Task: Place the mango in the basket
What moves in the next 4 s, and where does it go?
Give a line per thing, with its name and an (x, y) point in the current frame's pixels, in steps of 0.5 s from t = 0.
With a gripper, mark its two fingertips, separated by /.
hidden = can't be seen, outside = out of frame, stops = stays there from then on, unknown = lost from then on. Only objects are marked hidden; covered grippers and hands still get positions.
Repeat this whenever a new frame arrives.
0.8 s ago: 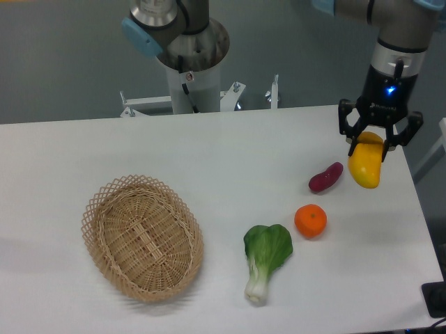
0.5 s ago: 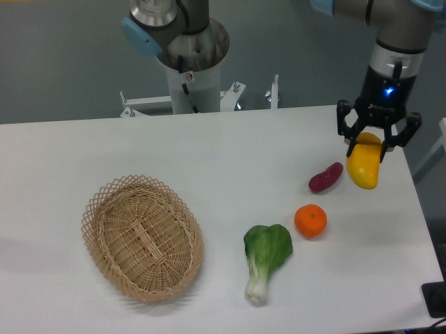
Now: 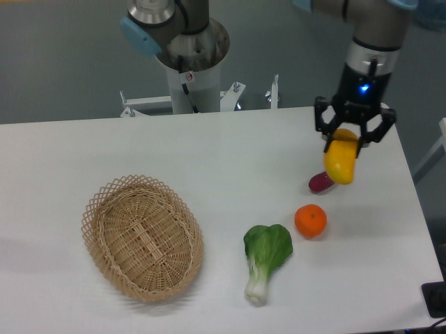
yellow mango: (341, 157) (284, 188) (213, 235) (171, 242) (138, 248) (138, 253) (139, 253) stops
gripper: (356, 155)/(332, 151) (301, 180)/(276, 177) (225, 232)/(202, 232) (167, 237)/(146, 236) (149, 239)/(129, 236) (153, 240)/(123, 235) (162, 246)/(123, 242) (224, 242)/(181, 239) (275, 229)/(229, 225)

